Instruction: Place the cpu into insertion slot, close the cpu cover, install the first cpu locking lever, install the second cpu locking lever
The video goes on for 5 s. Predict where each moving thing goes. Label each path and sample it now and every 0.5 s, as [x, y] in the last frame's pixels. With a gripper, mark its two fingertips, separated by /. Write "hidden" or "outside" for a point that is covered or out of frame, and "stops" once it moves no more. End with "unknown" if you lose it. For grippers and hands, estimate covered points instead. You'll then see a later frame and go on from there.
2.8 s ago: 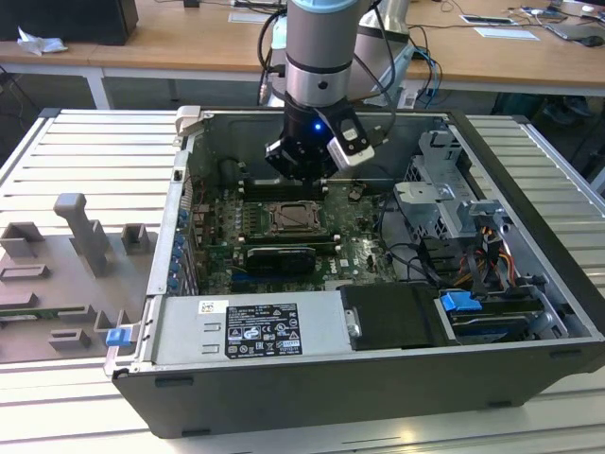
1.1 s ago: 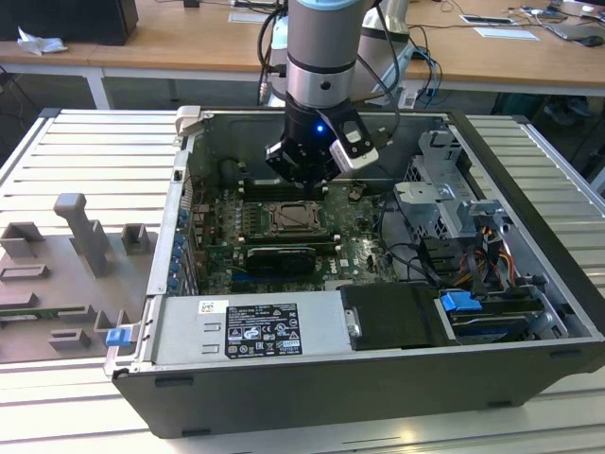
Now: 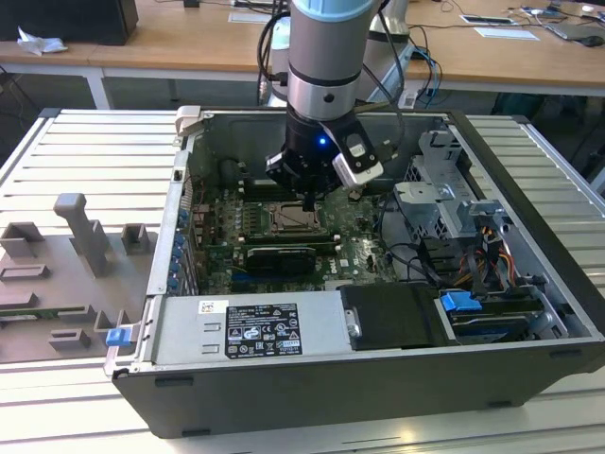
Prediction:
gripper: [309, 210]/[308, 210] [308, 210]/[308, 210] [307, 210]/[307, 210] [305, 211]/[305, 211] [303, 214]/[302, 214] [300, 220]/[300, 220] [289, 222]/[289, 222] [283, 225]/[282, 225] stops

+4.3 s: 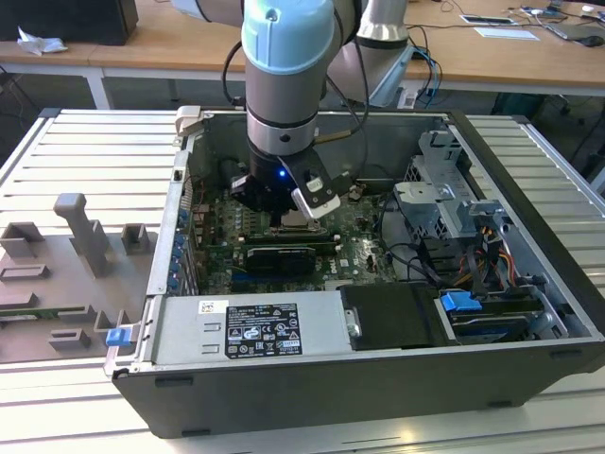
metal cpu locking lever: [298, 222] [298, 222] [298, 222] [298, 222] [298, 222] [297, 225] [296, 228] [294, 230] stops
gripper: [277, 224]/[276, 224] [278, 225]/[278, 225] [280, 224]/[279, 224] [283, 222]/[283, 222] [289, 222]/[288, 222] [289, 226]/[288, 226] [283, 226]/[282, 226] [278, 232]/[278, 232] [276, 236]/[275, 236] stops

